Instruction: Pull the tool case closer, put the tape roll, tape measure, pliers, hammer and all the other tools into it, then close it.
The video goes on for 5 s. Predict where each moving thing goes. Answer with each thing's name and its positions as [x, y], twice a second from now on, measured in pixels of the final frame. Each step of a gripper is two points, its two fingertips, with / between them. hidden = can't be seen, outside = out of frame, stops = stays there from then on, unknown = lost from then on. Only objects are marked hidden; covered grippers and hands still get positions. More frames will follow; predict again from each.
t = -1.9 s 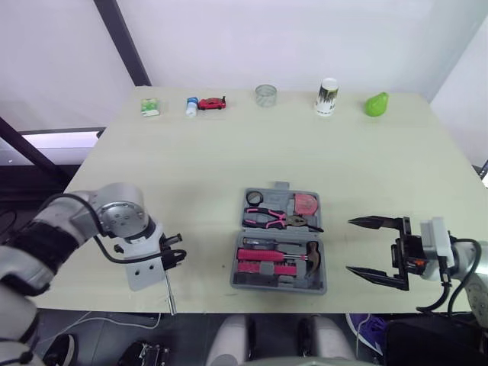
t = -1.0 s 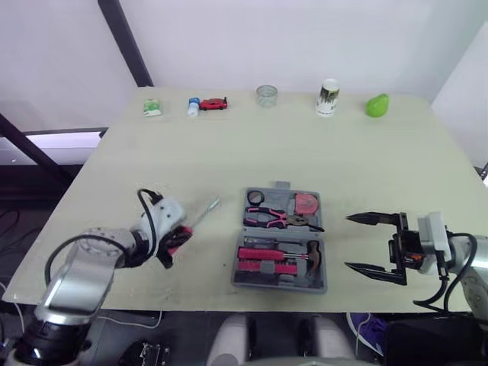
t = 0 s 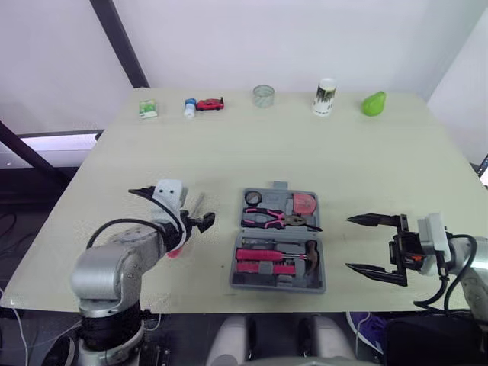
red-handled screwdriver: [187, 226] [187, 225] [188, 223] [187, 224] [194, 237] [220, 243] [241, 253] [258, 265] [276, 276] [281, 280] [281, 281]
left gripper: [165, 211]/[214, 217] [171, 216]/[206, 220] [178, 221]/[198, 224] [180, 225]/[192, 228] [189, 237]/[199, 242] [215, 240]/[220, 251] [235, 249]/[238, 261] [253, 260]/[256, 271] [271, 271]/[273, 281] [274, 269]/[277, 288] [273, 264]/[278, 294]
right gripper: [345, 220]/[345, 264] [346, 219]/[345, 264] [346, 218]/[345, 263] [346, 219]/[345, 263] [347, 220]/[345, 264] [354, 222]/[352, 266] [357, 225]/[355, 269] [359, 228]/[357, 273] [361, 231]/[359, 277] stops

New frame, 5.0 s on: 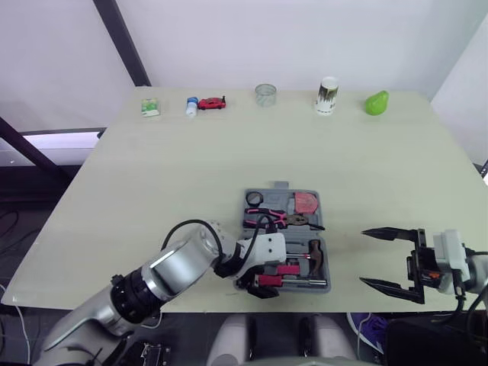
left gripper: [273, 264]/[278, 294] [279, 245]/[275, 280] [279, 262]/[277, 279] [279, 276]/[279, 280] [283, 279]/[282, 282] [276, 270]/[275, 273] [248, 228]/[247, 231] [241, 227]/[240, 229] [234, 225]/[233, 227] [241, 229]/[241, 231] [247, 232]/[246, 235]
right gripper: [361, 233]/[358, 278] [360, 231]/[358, 278] [358, 230]/[356, 276] [357, 229]/[354, 275] [357, 229]/[354, 275] [357, 223]/[352, 265] [353, 208]/[342, 238] [337, 221]/[331, 238] [321, 233]/[321, 237] [317, 233]/[318, 236] [317, 234]/[318, 237]

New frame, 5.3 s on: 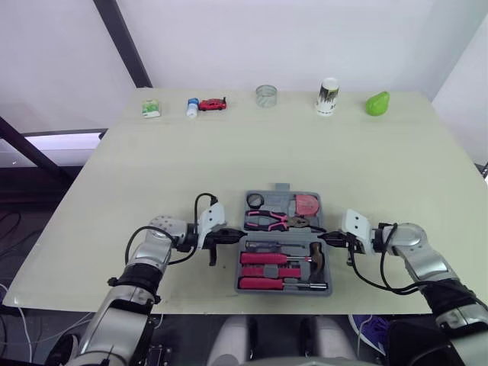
red-handled screwdriver: [282, 284] [283, 295] [284, 300] [284, 300] [284, 300] [283, 300] [284, 300] [285, 299] [285, 299] hidden hidden
grey tool case: [284, 243] [284, 251] [284, 255] [284, 256] [283, 256] [282, 256] [283, 255] [284, 254] [285, 258] [287, 270] [288, 280]
black tape roll: [255, 201] [255, 208] [254, 211] [253, 211] [251, 212] [250, 212] [249, 210] [249, 208] [249, 206] hidden hidden
pink and black pliers: [276, 221] [277, 228] [276, 231] [275, 232] [274, 232] [273, 232] [273, 232] [273, 231] [274, 230] hidden hidden
red-handled hammer: [283, 259] [284, 269] [284, 272] [284, 272] [283, 272] [282, 272] [283, 272] [284, 272] [284, 271] hidden hidden
left gripper: [247, 233]/[246, 236] [247, 242]/[247, 244] [247, 246]/[246, 248] [250, 251]/[249, 254] [256, 260]/[255, 262] [261, 268]/[260, 271] [266, 275]/[266, 278] [272, 281]/[271, 284] [254, 275]/[256, 280] [202, 249]/[210, 259] [161, 229]/[173, 242]
right gripper: [317, 236]/[318, 238] [319, 244]/[319, 246] [319, 246]/[319, 248] [319, 238]/[318, 244] [320, 225]/[315, 235] [321, 212]/[313, 227] [316, 202]/[309, 216] [308, 195]/[304, 203] [317, 196]/[313, 204] [354, 208]/[344, 226] [383, 218]/[368, 244]

